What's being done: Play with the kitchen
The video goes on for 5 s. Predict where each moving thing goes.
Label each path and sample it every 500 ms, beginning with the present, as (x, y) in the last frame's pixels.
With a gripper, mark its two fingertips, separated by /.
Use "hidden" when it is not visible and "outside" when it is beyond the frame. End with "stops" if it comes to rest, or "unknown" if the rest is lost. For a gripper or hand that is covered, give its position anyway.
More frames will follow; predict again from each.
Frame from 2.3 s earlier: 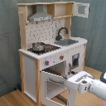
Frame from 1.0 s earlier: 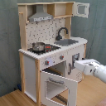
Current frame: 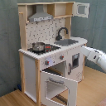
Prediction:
gripper: (83, 46)/(90, 48) (86, 41)/(92, 45) (93, 33)/(99, 39) (99, 29)/(104, 35) outside outside outside outside outside outside outside

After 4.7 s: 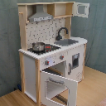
gripper: outside outside outside outside outside outside outside outside (104, 10)/(104, 10) (99, 9)/(99, 9) (95, 9)/(95, 9)

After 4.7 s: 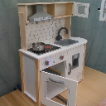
white toy microwave door: (81, 10) (81, 10) (81, 10) (77, 10) (74, 10) (71, 10) (68, 10) (65, 10) (64, 10) stops
gripper: (98, 9)/(98, 9) (93, 9)/(93, 9) (87, 9)/(87, 9) (81, 10)/(81, 10) (76, 10)/(76, 10) (71, 10)/(71, 10) (66, 11)/(66, 11) (62, 11)/(62, 11) (60, 10)/(60, 10) (61, 7)/(61, 7) (61, 1)/(62, 11)

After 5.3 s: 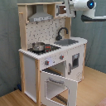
gripper: (62, 1)/(64, 10) (66, 0)/(67, 10) (69, 2)/(70, 11) (68, 6)/(70, 15) (66, 10)/(69, 19) (65, 15)/(68, 24) (65, 20)/(67, 29) (65, 24)/(67, 34) (64, 28)/(66, 38) (60, 29)/(64, 39) (57, 29)/(62, 38)

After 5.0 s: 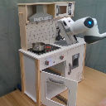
gripper: (57, 29)/(62, 38) (55, 30)/(61, 39) (54, 32)/(60, 39) (53, 32)/(59, 40) (52, 33)/(59, 40) (51, 34)/(59, 40) (51, 35)/(59, 40) (50, 36)/(58, 40) (47, 38)/(56, 41) (45, 38)/(54, 41) (43, 39)/(52, 41)

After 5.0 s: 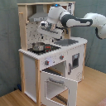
small steel pot: (39, 47) (39, 47) (39, 47) (39, 47) (39, 47) (39, 47) (39, 47) (39, 47) (39, 47) (42, 44) (45, 42)
gripper: (43, 39)/(52, 41) (41, 40)/(50, 43) (38, 35)/(47, 39) (38, 33)/(47, 37) (37, 31)/(45, 36) (37, 33)/(45, 38) (39, 40)/(46, 43) (41, 44)/(49, 47) (45, 47)/(45, 47) (47, 45)/(47, 45) (51, 42)/(51, 42)

